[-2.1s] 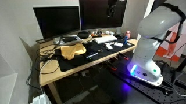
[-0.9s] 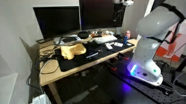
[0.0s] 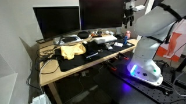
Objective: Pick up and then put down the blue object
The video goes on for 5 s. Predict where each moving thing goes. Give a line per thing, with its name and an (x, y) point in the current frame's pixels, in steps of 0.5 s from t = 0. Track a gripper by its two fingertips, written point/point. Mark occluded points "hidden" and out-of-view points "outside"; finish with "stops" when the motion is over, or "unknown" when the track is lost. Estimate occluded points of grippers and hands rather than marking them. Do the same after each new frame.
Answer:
gripper: (130, 26)/(126, 28) (134, 30)/(129, 32) (133, 33)/(128, 35) (132, 34)/(126, 36) (133, 35)/(127, 37) (130, 36)/(124, 37) (129, 36)/(123, 37) (128, 37)/(122, 38) (128, 38)/(123, 39) (127, 39)/(124, 39) (127, 39)/(124, 39)

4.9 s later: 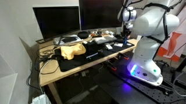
small blue bottle: (126, 40) (126, 37) (129, 32) hidden hidden hidden (130, 29) (131, 30) (130, 30) (127, 30) (122, 31)
gripper: (126, 39)/(124, 39) (128, 36)/(125, 36) (130, 31)/(128, 32) (133, 27)/(131, 28) (136, 25)/(133, 25) (135, 25)/(132, 26) (133, 26)/(130, 26) (134, 27)/(131, 27) (135, 25)/(132, 26) (130, 26)/(128, 26) (121, 31)/(119, 31)

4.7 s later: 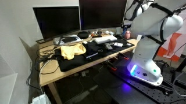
small blue bottle: (124, 31) (120, 30) (119, 29) (119, 29) (119, 31) (119, 33) (120, 33) (120, 33) (121, 32) (122, 32) (123, 31)
gripper: (126, 30)/(123, 30) (120, 29)/(118, 29) (121, 27)/(119, 26) (121, 28)/(119, 27) (119, 30)/(118, 30) (120, 31)/(118, 31) (121, 31)/(119, 31) (121, 31)/(120, 31) (122, 30)/(120, 30) (122, 30)/(121, 30) (124, 30)/(122, 31)

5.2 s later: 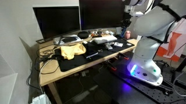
small blue bottle: (123, 32) (124, 33) (123, 31) (122, 25) (120, 19) (119, 11) (118, 5) (118, 3) (118, 7) (118, 13) (121, 19)
gripper: (124, 31)/(122, 31) (125, 32)/(123, 32) (124, 30)/(122, 31) (123, 24)/(121, 25) (122, 18)/(120, 18) (121, 10)/(119, 10) (121, 3)/(119, 3) (121, 0)/(119, 0) (120, 3)/(118, 3) (120, 11)/(118, 11) (123, 17)/(121, 18)

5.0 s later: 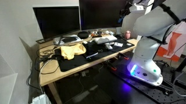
small blue bottle: (121, 19) (123, 23) (125, 28) (124, 32) (125, 34) (126, 35) (126, 38) (125, 40) stops
gripper: (123, 17)/(121, 18) (125, 22)/(123, 22) (126, 26)/(124, 27) (125, 31)/(123, 32) (127, 33)/(125, 33) (127, 34)/(125, 35) (127, 37)/(125, 37) (127, 38)/(125, 39) stops

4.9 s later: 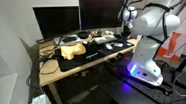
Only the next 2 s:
gripper: (126, 39)/(124, 40) (128, 38)/(123, 39) (128, 36)/(123, 37) (127, 30)/(122, 31) (124, 24)/(119, 25)

